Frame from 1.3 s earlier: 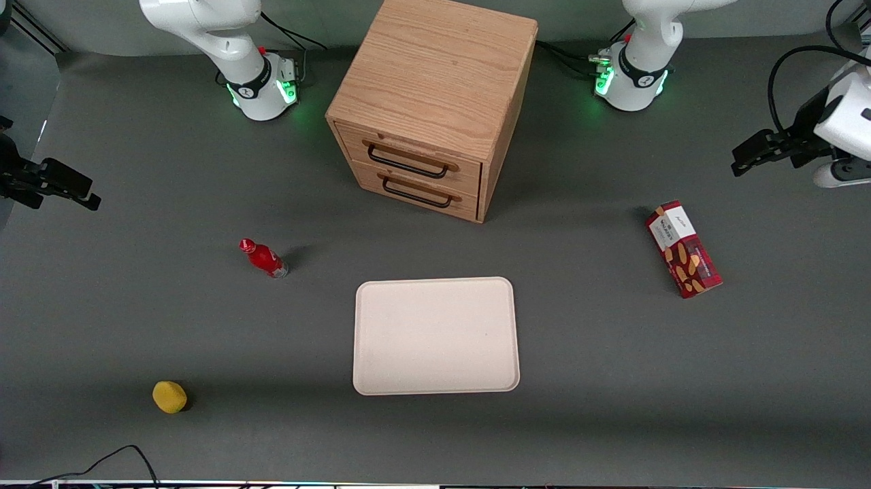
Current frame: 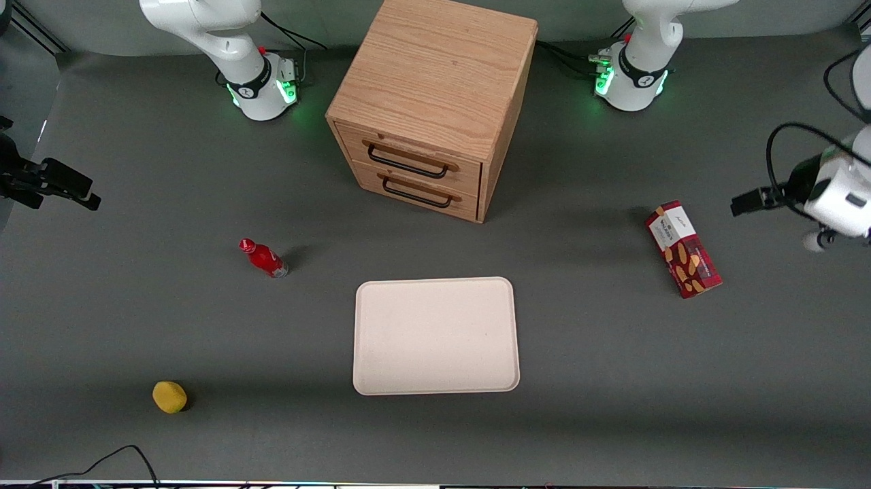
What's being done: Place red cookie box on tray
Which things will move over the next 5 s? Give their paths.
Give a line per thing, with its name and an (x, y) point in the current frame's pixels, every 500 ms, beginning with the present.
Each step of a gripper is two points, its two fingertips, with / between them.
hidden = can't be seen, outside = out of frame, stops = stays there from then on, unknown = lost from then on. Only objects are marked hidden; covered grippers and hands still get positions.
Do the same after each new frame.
red cookie box: (685, 250) (685, 250) (685, 250) (685, 250) (685, 250) (683, 251) (676, 241) (647, 236) (595, 256) (533, 290) (487, 316)
gripper: (735, 213)/(785, 203) (715, 264)/(757, 254) (699, 275)/(734, 263) (685, 267)/(717, 254) (676, 263)/(705, 252) (677, 262)/(692, 256) (678, 255)/(686, 251) (656, 243)/(664, 238) (577, 278)/(586, 272) (514, 322)/(522, 316) (486, 329)/(493, 323)

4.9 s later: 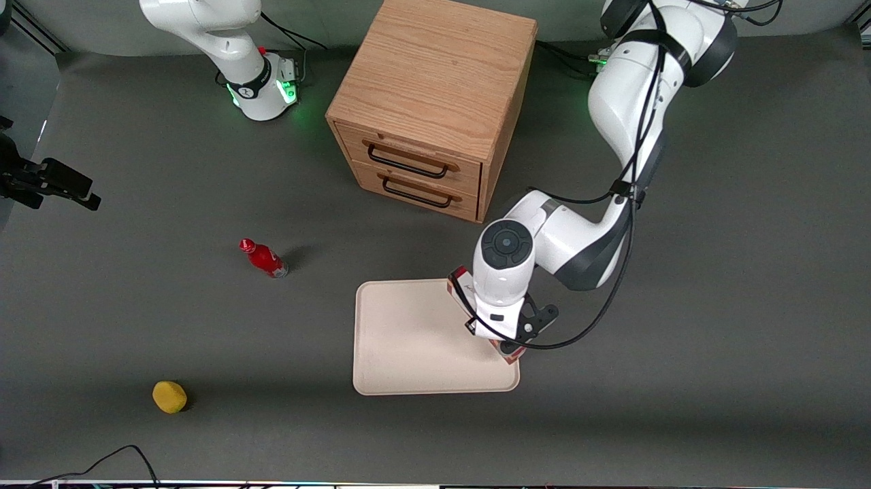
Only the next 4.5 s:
gripper: (490, 327)/(498, 321) (481, 334)/(489, 331) (481, 333)/(490, 331) (484, 334)/(492, 331) (485, 339)/(498, 336) (482, 347)/(519, 336) (508, 326)/(550, 316) (565, 285)/(611, 278) (649, 231)/(699, 230) (730, 191)/(784, 191)

